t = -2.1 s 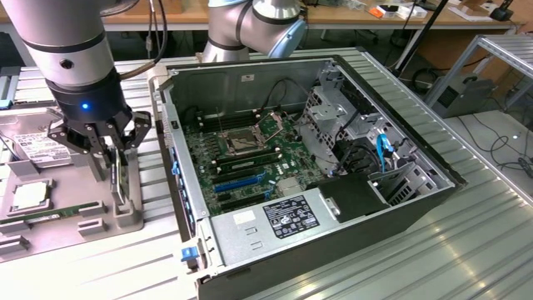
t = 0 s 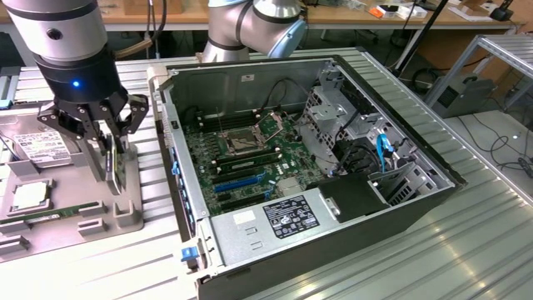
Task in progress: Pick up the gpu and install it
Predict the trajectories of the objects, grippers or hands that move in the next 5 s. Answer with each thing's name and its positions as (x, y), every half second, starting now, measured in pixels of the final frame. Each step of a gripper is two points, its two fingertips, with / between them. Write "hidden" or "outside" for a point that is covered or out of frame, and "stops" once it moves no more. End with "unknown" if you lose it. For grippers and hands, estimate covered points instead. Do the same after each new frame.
graphics card: (114, 162) (113, 160) (113, 158) (112, 156) (111, 154) (110, 152) (109, 149) (108, 146) (107, 144) stops
gripper: (119, 149)/(108, 151) (119, 146)/(107, 148) (118, 144)/(106, 146) (117, 142)/(105, 144) (116, 140)/(104, 141) (116, 137)/(103, 139) (114, 134)/(102, 135) (114, 131)/(101, 133) (113, 129)/(100, 130) (112, 126)/(99, 127) (111, 124)/(98, 126)

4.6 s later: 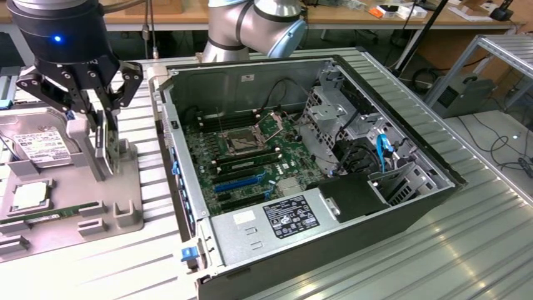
graphics card: (106, 142) (105, 140) (105, 139) (104, 137) (103, 134) (102, 131) (101, 128) (101, 126) (100, 124) (99, 122) (99, 120)
gripper: (112, 125)/(99, 127) (111, 124)/(98, 125) (111, 122)/(97, 124) (110, 120)/(97, 122) (109, 117)/(95, 118) (108, 114)/(94, 115) (107, 111)/(93, 112) (106, 108)/(92, 109) (105, 106)/(91, 107) (105, 104)/(90, 105) (104, 102)/(90, 103)

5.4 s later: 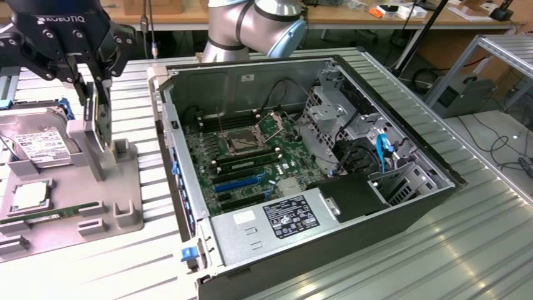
graphics card: (98, 118) (97, 115) (96, 112) (95, 109) (93, 107) (92, 104) (91, 102) (91, 101) (93, 100) (99, 99) (104, 99)
gripper: (103, 100)/(89, 101) (102, 97)/(88, 98) (101, 95)/(87, 96) (100, 91)/(85, 92) (99, 88)/(84, 89) (98, 84)/(83, 85) (97, 82)/(82, 83) (97, 80)/(81, 81) (98, 80)/(83, 81) (104, 80)/(88, 81) (109, 79)/(94, 80)

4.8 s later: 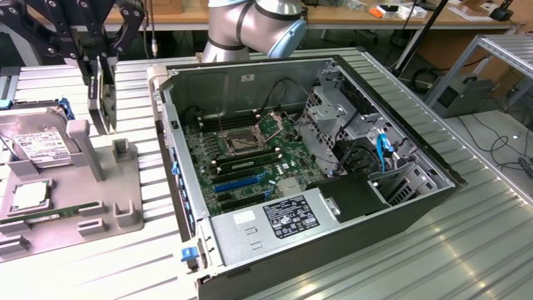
graphics card: (102, 99) (107, 98) (113, 98) (119, 97) (126, 96) (134, 95) (141, 94) (147, 93) (156, 92) (163, 92) (169, 92)
gripper: (107, 80)/(92, 80) (111, 79)/(96, 80) (116, 79)/(101, 80) (122, 78)/(108, 79) (130, 78)/(115, 78) (136, 77)/(122, 78) (144, 76)/(130, 77) (150, 76)/(137, 77) (158, 75)/(144, 76) (165, 75)/(152, 75) (172, 74)/(159, 75)

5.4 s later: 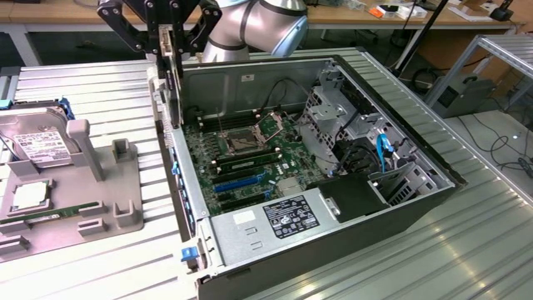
graphics card: (174, 92) (180, 90) (187, 89) (193, 87) (201, 86) (209, 84) (215, 84) (221, 83) (228, 82) (233, 82) (237, 82)
gripper: (177, 74)/(164, 74) (182, 73)/(169, 74) (190, 73)/(178, 73) (194, 72)/(182, 73) (202, 72)/(190, 72) (211, 71)/(199, 71) (216, 70)/(205, 71) (222, 70)/(211, 70) (229, 69)/(217, 70) (235, 69)/(224, 69) (240, 70)/(229, 70)

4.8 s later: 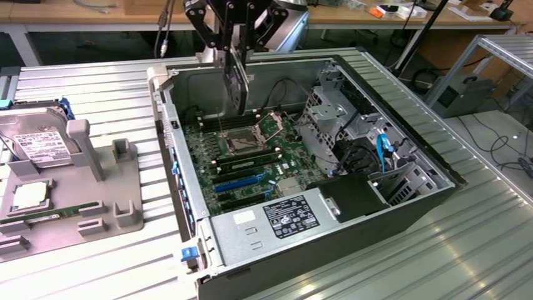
graphics card: (236, 82) (239, 82) (241, 84) (243, 85) (244, 86) (245, 87) (247, 88) (251, 89) (255, 89) (258, 90) (261, 91)
gripper: (238, 69)/(227, 70) (241, 71)/(230, 72) (243, 72)/(232, 73) (244, 73)/(233, 73) (245, 74)/(234, 75) (246, 75)/(235, 76) (248, 76)/(238, 77) (253, 77)/(242, 78) (256, 78)/(246, 79) (260, 79)/(250, 80) (262, 81)/(252, 81)

